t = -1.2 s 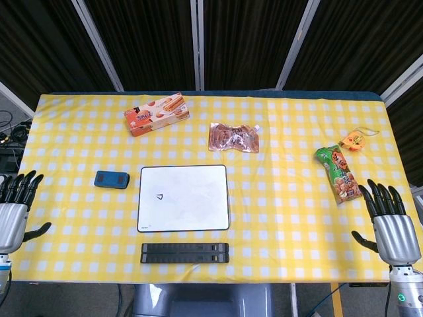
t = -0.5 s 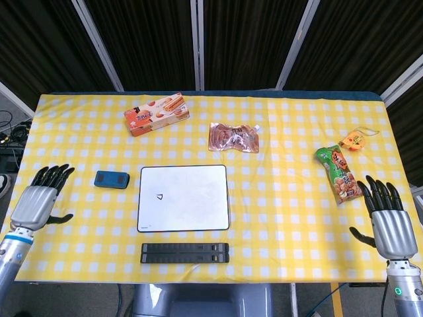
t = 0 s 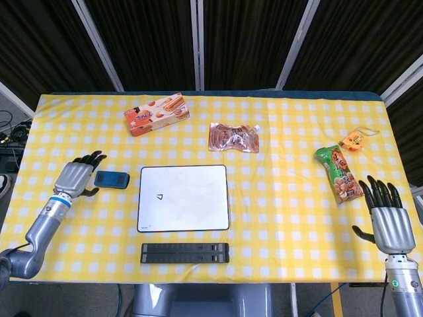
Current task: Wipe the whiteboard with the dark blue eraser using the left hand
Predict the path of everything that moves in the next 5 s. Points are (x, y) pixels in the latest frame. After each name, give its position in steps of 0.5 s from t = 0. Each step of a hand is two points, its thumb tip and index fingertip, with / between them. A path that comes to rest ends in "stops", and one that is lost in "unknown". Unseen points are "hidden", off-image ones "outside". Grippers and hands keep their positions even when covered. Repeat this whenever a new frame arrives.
dark blue eraser: (112, 180) (112, 180) (112, 180) (118, 179) (146, 185) (166, 194) (173, 202) (169, 198) (163, 191) (171, 203) (165, 197)
left robot hand: (98, 189)/(106, 156) (108, 190)/(118, 166) (107, 189)/(114, 170) (113, 188)/(120, 170) (139, 194)/(148, 176) (158, 202)/(169, 185) (165, 210)/(176, 193) (161, 206)/(172, 189) (156, 199)/(165, 182) (163, 211)/(174, 195) (158, 204)/(167, 188)
right robot hand: (353, 227)/(360, 181) (354, 228)/(361, 182) (354, 228)/(360, 182) (353, 227)/(360, 181) (356, 227)/(364, 181) (359, 227)/(367, 181) stops

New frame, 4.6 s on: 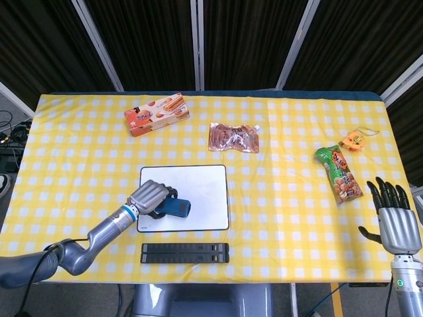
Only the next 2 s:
dark blue eraser: (173, 207) (163, 194) (145, 177) (116, 181) (114, 184)
left robot hand: (165, 214)/(176, 197) (156, 202)/(165, 186) (138, 187)/(146, 168) (110, 190)/(117, 172) (98, 184)/(106, 140)

